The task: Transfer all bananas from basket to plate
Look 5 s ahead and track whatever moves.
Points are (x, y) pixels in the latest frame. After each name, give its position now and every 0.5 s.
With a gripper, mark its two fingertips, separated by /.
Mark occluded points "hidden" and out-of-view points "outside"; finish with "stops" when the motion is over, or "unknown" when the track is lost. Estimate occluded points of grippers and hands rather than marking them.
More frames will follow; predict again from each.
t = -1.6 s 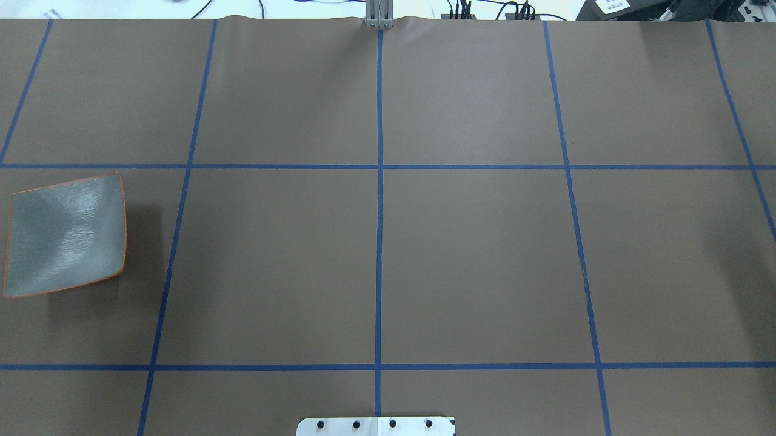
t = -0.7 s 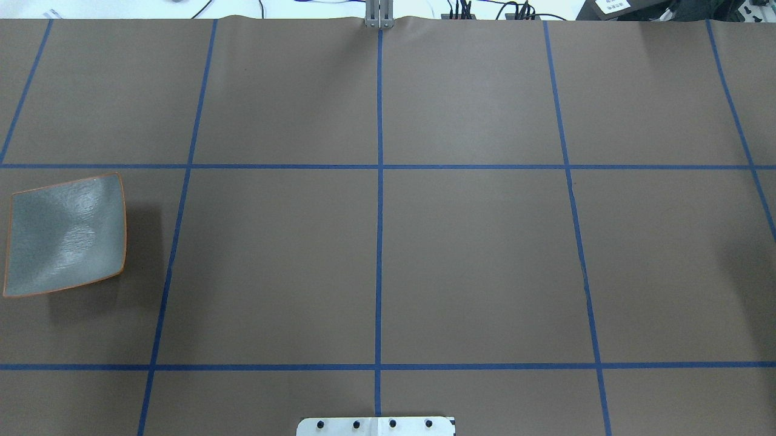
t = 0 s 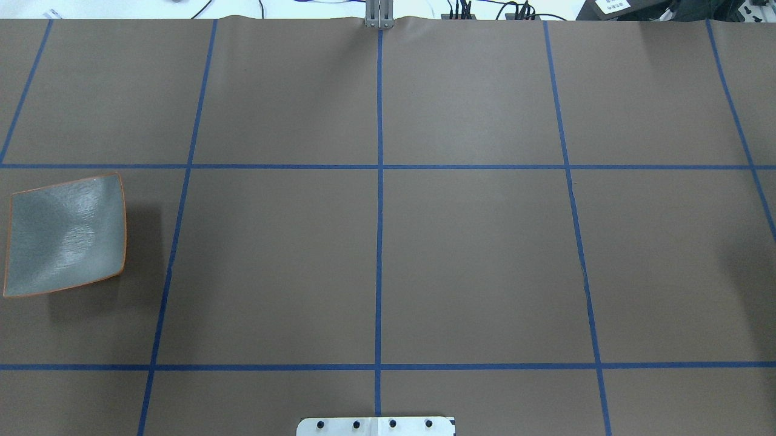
yellow banana: hidden hidden hidden hidden hidden (669, 151) (535, 173) (436, 188) (397, 190) (383, 188) (370, 190)
robot's left gripper: outside outside outside outside outside outside (10, 78)/(46, 65) (95, 72)/(132, 56) (151, 68)/(187, 61) (233, 100)/(270, 77) (271, 120)/(304, 81)
robot's right gripper: outside outside outside outside (762, 183)/outside (648, 159)/(671, 159) (512, 180)/(535, 180) (415, 195)/(441, 198) (372, 193)/(398, 198) (354, 185)/(381, 193) (341, 180)/(367, 189)

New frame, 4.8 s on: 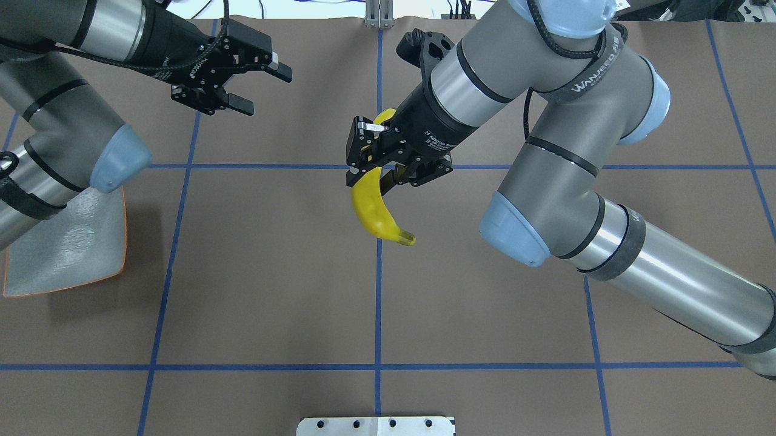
yellow banana: (373, 184) (365, 197) (361, 210) (361, 214) (361, 212) (360, 211) (360, 209) (360, 208) (361, 208) (334, 211) (299, 214)
robot's left gripper: (258, 111)/(293, 78) (287, 137)/(319, 99) (310, 165)/(341, 131) (326, 181)/(360, 144) (334, 186)/(366, 146) (343, 187)/(370, 152) (350, 191)/(376, 157) (356, 188)/(375, 164) (352, 190)/(368, 170) (349, 192)/(365, 171) (304, 198)/(316, 179)
robot's right gripper: (348, 182)/(374, 191) (336, 184)/(362, 193) (336, 209)/(363, 217) (336, 216)/(363, 222) (335, 215)/(361, 221) (334, 214)/(360, 219) (335, 213)/(360, 218) (335, 213)/(360, 218) (335, 213)/(361, 218) (331, 200)/(382, 212) (394, 176)/(439, 192)

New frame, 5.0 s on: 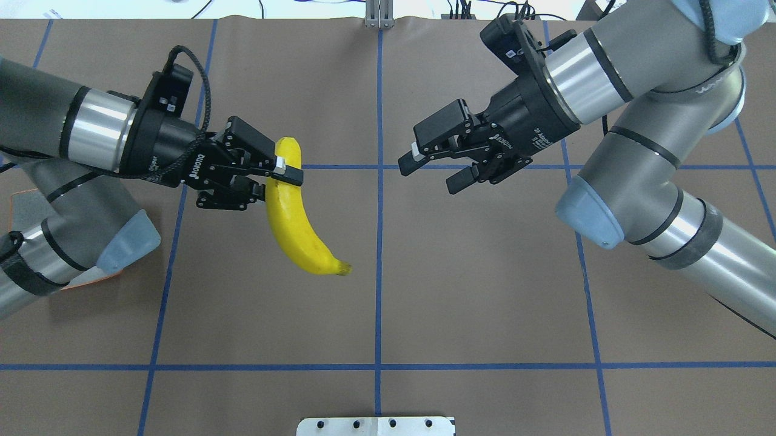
yellow banana: (296, 214) (167, 188) (97, 201) (32, 218) (15, 224) (32, 219) (43, 229) (51, 238) (57, 243) (63, 237) (69, 237)
robot's left gripper: (294, 197)/(306, 179) (169, 175)/(178, 158) (51, 175)/(61, 160) (18, 199)/(27, 185) (12, 212)/(21, 199) (31, 208)/(41, 195) (40, 216)/(50, 205) (52, 228)/(62, 218) (44, 230)/(65, 210) (35, 220)/(57, 198) (11, 175)/(29, 153)
robot's right gripper: (402, 171)/(446, 189) (471, 141)/(509, 164) (525, 122)/(561, 150) (532, 118)/(568, 147) (533, 117)/(570, 146) (533, 114)/(569, 143) (533, 112)/(569, 141) (531, 109)/(567, 140) (527, 110)/(563, 140) (527, 110)/(563, 141) (541, 102)/(576, 131)

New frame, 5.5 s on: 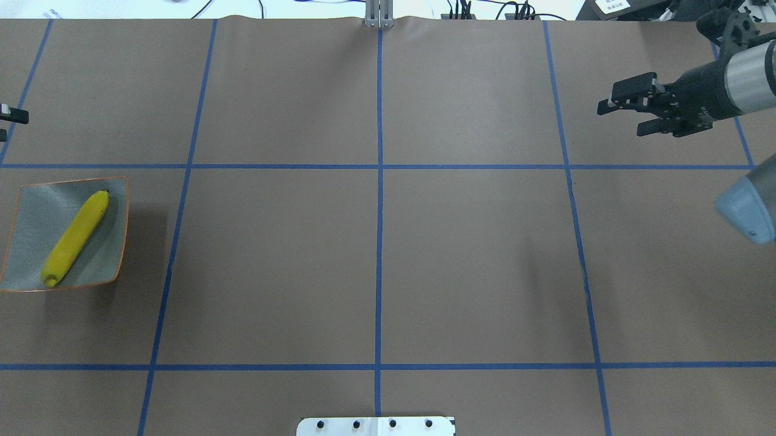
robot's left gripper: (2, 138)/(23, 122) outside/(17, 114) outside outside outside outside outside outside stops
robot's right gripper: (599, 111)/(636, 130) (675, 115)/(713, 125) (735, 124)/(775, 127) outside outside outside outside outside outside outside outside

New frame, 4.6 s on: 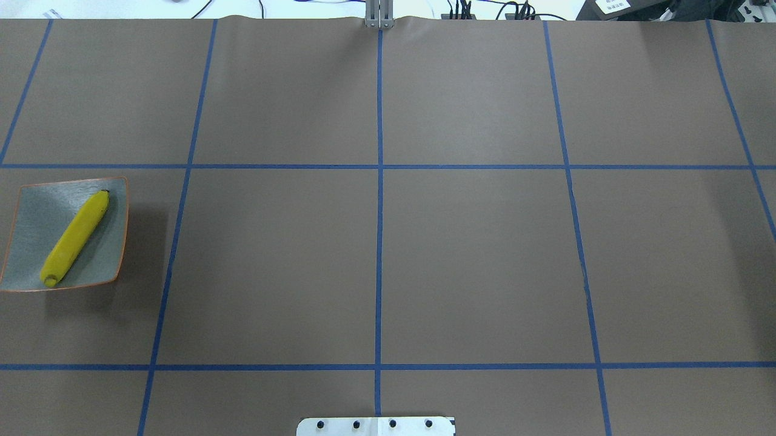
yellow banana: hidden hidden hidden hidden hidden hidden hidden hidden hidden (697, 122) (641, 121)
robot's left gripper: outside outside outside outside outside outside outside outside outside outside/(33, 97) (69, 111)/(112, 81)
robot's right gripper: outside outside outside outside outside outside outside outside outside (699, 83)/(721, 92) (627, 84)/(646, 96)

